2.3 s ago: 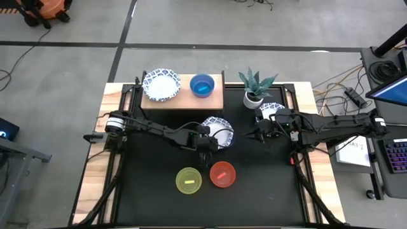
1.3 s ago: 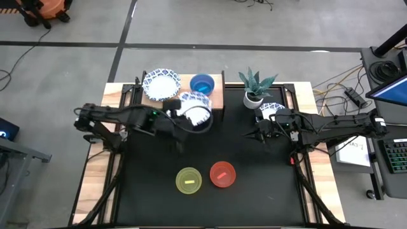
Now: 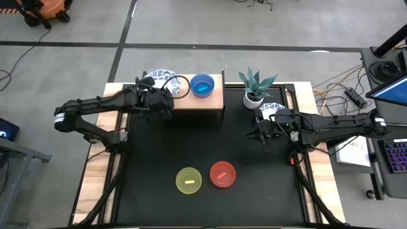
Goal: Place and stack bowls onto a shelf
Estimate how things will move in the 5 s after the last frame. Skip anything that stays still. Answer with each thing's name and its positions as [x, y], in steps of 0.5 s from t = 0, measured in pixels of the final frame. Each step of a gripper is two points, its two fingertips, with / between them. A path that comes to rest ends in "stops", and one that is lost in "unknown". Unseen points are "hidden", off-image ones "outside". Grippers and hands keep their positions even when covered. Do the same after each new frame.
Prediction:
red bowl: [223, 174] [223, 174] [223, 174] [223, 174] [223, 174] [223, 174] [223, 174] [223, 174] [223, 174] [222, 168] [208, 117]
left gripper: [162, 97]/[163, 99] [159, 95]/[167, 100] [151, 93]/[164, 114] [150, 97]/[168, 116] [156, 106]/[174, 122] [162, 115]/[181, 128] [166, 123]/[185, 133] stops
right gripper: [242, 135]/[256, 118] [242, 135]/[256, 118] [242, 135]/[256, 118] [242, 135]/[256, 118] [240, 139]/[253, 127] [238, 143]/[250, 136] [235, 150]/[246, 146] [228, 166]/[238, 165] [228, 173]/[233, 173] [228, 167]/[231, 167] [216, 114]/[219, 116]

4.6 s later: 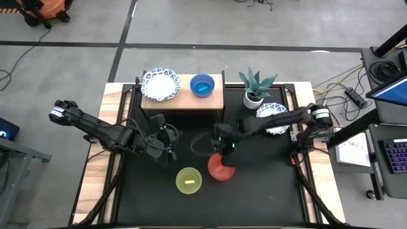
red bowl: [221, 166] [204, 105] [204, 95] [204, 85] [203, 80] [202, 83] stops
left gripper: [164, 123]/[182, 133] [164, 123]/[182, 133] [164, 123]/[182, 133] [164, 123]/[182, 133] [164, 123]/[182, 133] [164, 123]/[182, 133] [167, 139]/[182, 145] [171, 159]/[182, 160] [174, 179]/[182, 175] [177, 186]/[185, 183] [179, 185]/[181, 184]
right gripper: [228, 165]/[231, 165] [213, 102]/[216, 103] [212, 91]/[215, 92] [211, 80]/[214, 82] [210, 75]/[213, 77] [211, 77]/[217, 81] [217, 96]/[225, 93] [224, 119]/[234, 106] [231, 142]/[242, 120] stops

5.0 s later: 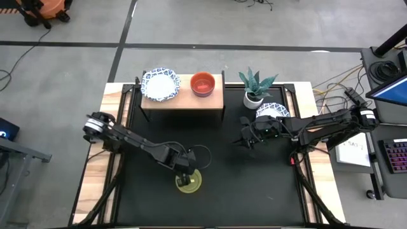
translucent yellow bowl: [188, 180] [202, 137] [203, 94] [202, 78] [202, 79] [202, 79] stops
left gripper: [179, 185]/[181, 184] [192, 141]/[194, 139] [193, 99]/[196, 98] [193, 84]/[195, 83] [193, 84]/[196, 83] [192, 85]/[196, 83] [190, 87]/[195, 85] [194, 110]/[201, 107] [195, 136]/[202, 133] [187, 131]/[200, 124] [184, 126]/[198, 122]
right gripper: [232, 142]/[243, 120] [234, 145]/[244, 122] [236, 146]/[245, 123] [238, 146]/[245, 123] [238, 146]/[245, 123] [238, 146]/[245, 123] [238, 146]/[245, 123] [241, 144]/[248, 123] [251, 138]/[254, 120] [257, 135]/[259, 121] [258, 130]/[260, 125]

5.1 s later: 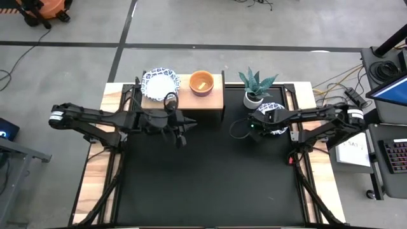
blue-patterned paper plate: [272, 118] [248, 118] [218, 105] [186, 82] [168, 78] [160, 83] stops
left gripper: [183, 126]/[197, 122] [164, 114]/[182, 114] [147, 100]/[167, 108] [137, 93]/[156, 109] [134, 96]/[151, 111] [132, 97]/[148, 112] [132, 98]/[149, 113] [132, 99]/[149, 114] [130, 103]/[151, 119] stops
right gripper: [258, 128]/[259, 126] [248, 129]/[249, 127] [225, 120]/[227, 118] [193, 99]/[194, 97] [176, 92]/[177, 90] [170, 95]/[173, 90] [171, 99]/[176, 88] [172, 103]/[180, 85] [216, 122]/[226, 104] [238, 131]/[250, 112] [247, 132]/[259, 113]

